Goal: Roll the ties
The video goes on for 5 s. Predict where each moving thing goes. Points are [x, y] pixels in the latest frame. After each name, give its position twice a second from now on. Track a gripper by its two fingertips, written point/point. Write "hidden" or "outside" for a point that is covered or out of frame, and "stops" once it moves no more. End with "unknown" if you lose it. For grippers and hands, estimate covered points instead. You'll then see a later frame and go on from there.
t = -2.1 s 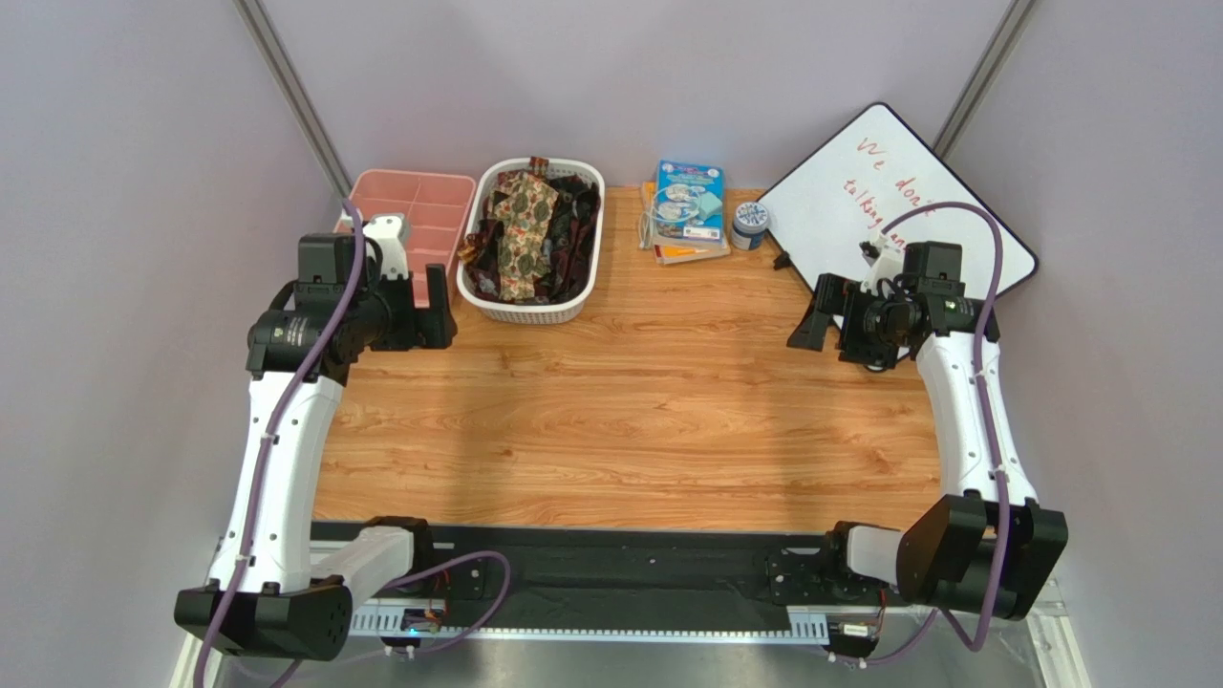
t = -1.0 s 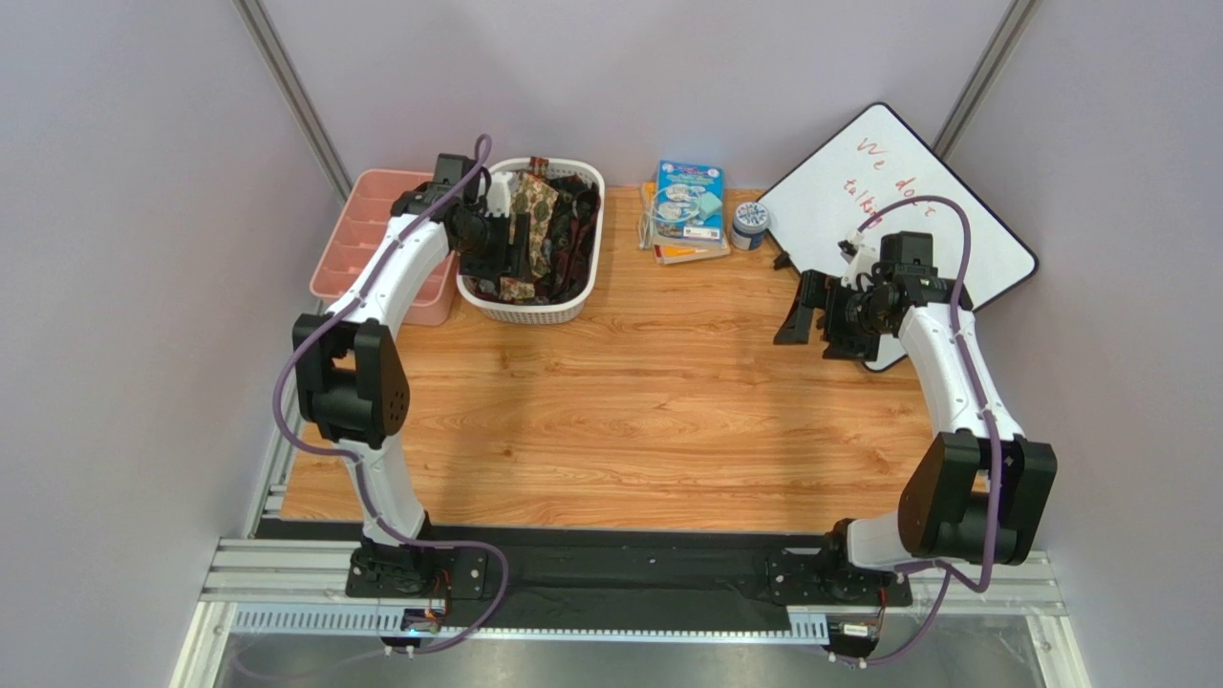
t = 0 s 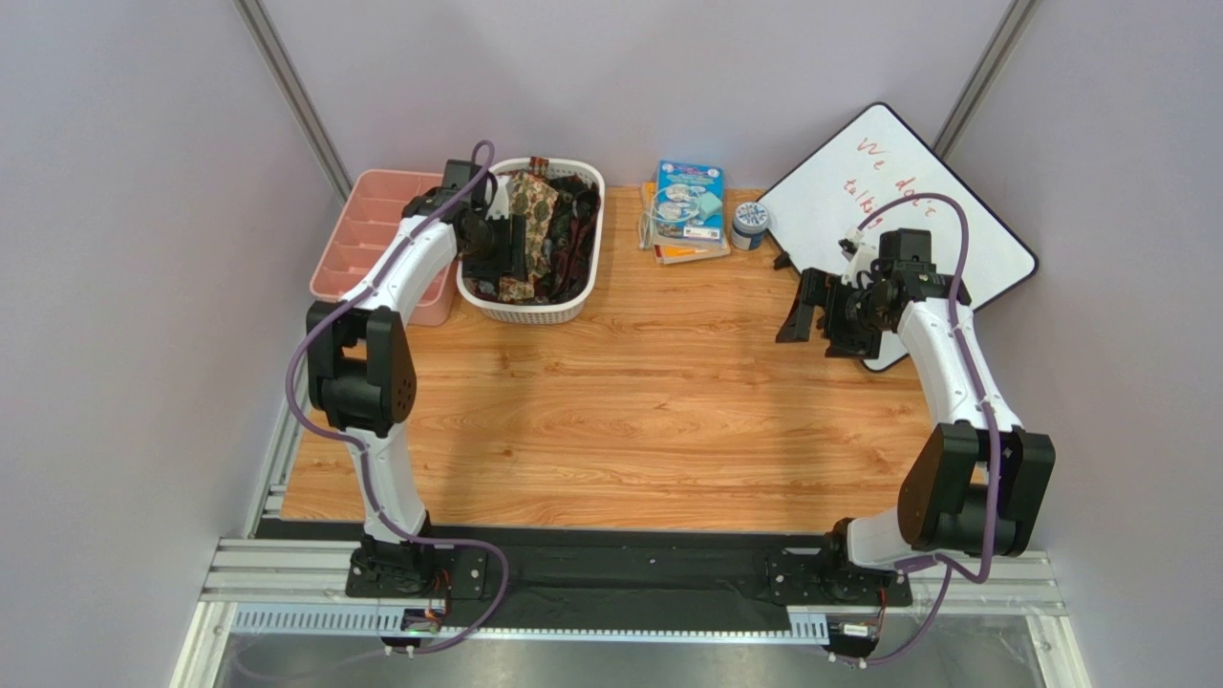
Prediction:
patterned brown and green tie: [526, 233] [527, 229] [529, 222] [568, 183] [658, 297] [641, 435] [636, 422] [636, 422] [632, 422] [634, 416] [671, 411]
robot's left gripper: [498, 279]/[528, 278] [510, 290]/[525, 288] [526, 213]/[526, 213] [566, 112]/[566, 112] [650, 237]/[650, 237] [550, 347]/[570, 331] [556, 386]/[556, 434] [603, 490]/[581, 523] [610, 493]/[598, 510] [606, 490]/[606, 490] [555, 417]/[555, 417]
robot's right gripper: [778, 340]/[825, 353] [778, 342]/[825, 356] [778, 330]/[825, 343] [780, 285]/[826, 280] [777, 288]/[825, 267] [770, 350]/[809, 332] [692, 438]/[723, 426] [658, 457]/[689, 448] [653, 459]/[668, 455] [655, 464]/[655, 464] [740, 421]/[740, 421]

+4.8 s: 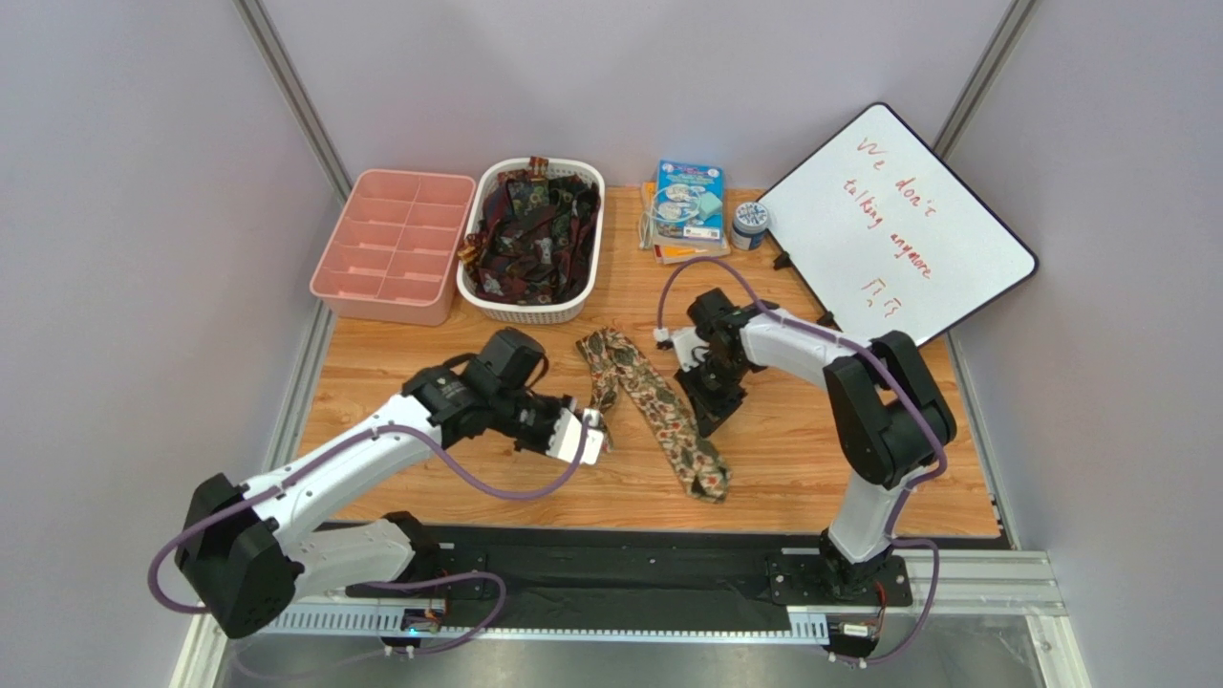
patterned brown and green tie: [654, 405] [710, 424] [713, 425] [702, 420] [701, 419] [715, 420] [723, 417] [726, 416] [730, 407] stops
robot's left gripper: [579, 441]/[579, 441] [500, 386]/[500, 386] [493, 399]/[493, 408] [506, 366]/[502, 402] [501, 403]/[495, 429] [496, 382]/[496, 382] [508, 361]/[499, 406] [532, 371]/[524, 404] [523, 392]/[520, 401] [522, 342]/[520, 391] [521, 340]/[527, 385]
robot's right gripper: [705, 435]/[705, 435] [819, 430]/[819, 430] [836, 434]/[836, 434] [824, 410]/[829, 387] [803, 442]/[813, 418] [835, 444]/[840, 427] [833, 438]/[837, 421] [832, 435]/[836, 419] [859, 429]/[864, 415] [837, 406]/[854, 375] [711, 385]/[725, 359]

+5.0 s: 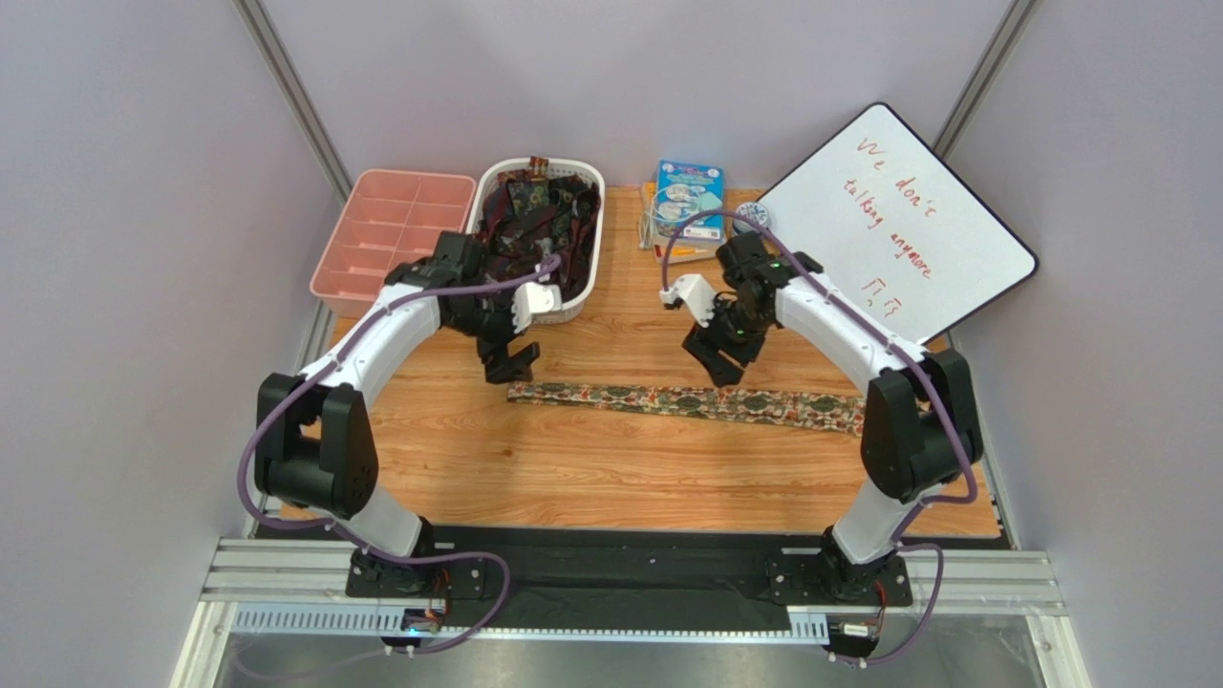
patterned brown and green tie: [736, 405] [747, 405] [749, 405] [767, 407] [784, 408] stops
robot's left gripper: [526, 334]/[532, 379] [515, 360]/[511, 405] [514, 364]/[504, 404] [514, 375]/[504, 410] [536, 337]/[547, 361] [535, 399]/[551, 398] [545, 404]/[560, 399] [560, 395]/[560, 395] [553, 384]/[553, 384] [577, 388]/[577, 388] [569, 390]/[569, 390]
robot's right gripper: [719, 385]/[733, 358] [617, 358]/[620, 357] [561, 385]/[562, 386] [589, 406]/[589, 406] [618, 409]/[619, 409] [595, 400]/[595, 400] [594, 406]/[595, 406] [594, 406]/[595, 407] [592, 396]/[594, 397] [588, 408]/[590, 408] [598, 389]/[600, 389]

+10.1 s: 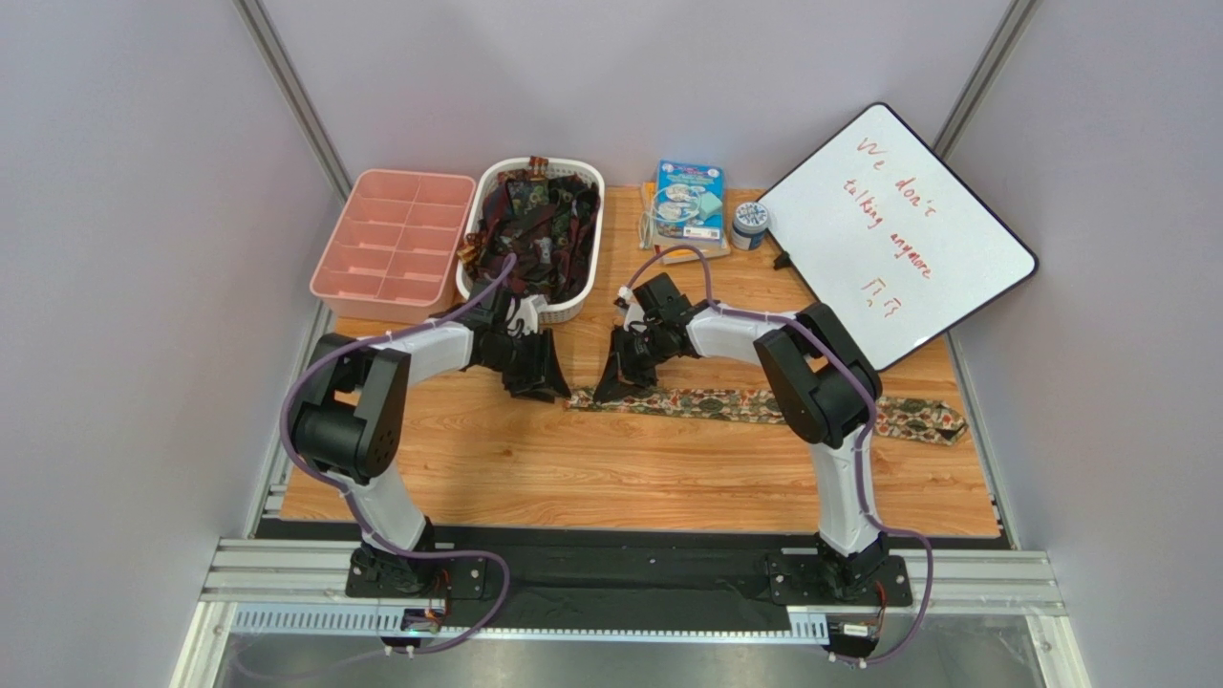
robot's left gripper: [555, 399]/[570, 395] [572, 390]/[573, 390] [589, 393]/[589, 393] [586, 391]/[586, 391] [581, 392]/[581, 392] [586, 390]/[586, 390] [596, 391]/[596, 391] [586, 388]/[586, 388] stops

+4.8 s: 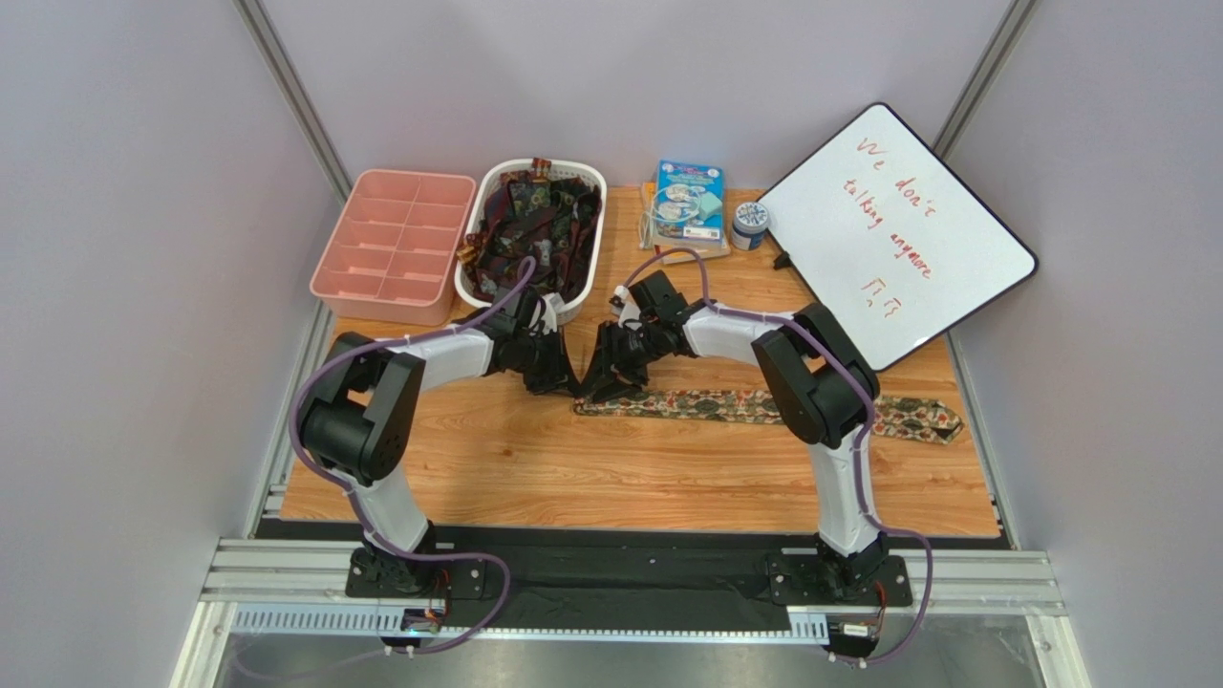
patterned brown and green tie: [780, 407] [781, 408] [783, 409] [788, 410] [805, 415] [816, 417] stops
robot's left gripper: [582, 394]/[582, 394] [583, 396]/[583, 396] [566, 364]/[593, 373] [570, 377]/[580, 410] [608, 399]/[618, 439] [614, 414]/[626, 449] [626, 420]/[631, 438] [634, 423]/[635, 429] [624, 408]/[631, 438] [638, 412]/[645, 438] [639, 422]/[640, 430]
robot's right gripper: [580, 393]/[593, 400] [588, 401]/[588, 401] [599, 401]/[599, 401] [601, 404]/[601, 404] [625, 423]/[625, 423] [631, 429]/[631, 429] [632, 428]/[632, 428] [644, 422]/[644, 422] [654, 426]/[654, 426] [652, 427]/[653, 427] [648, 418]/[657, 422]

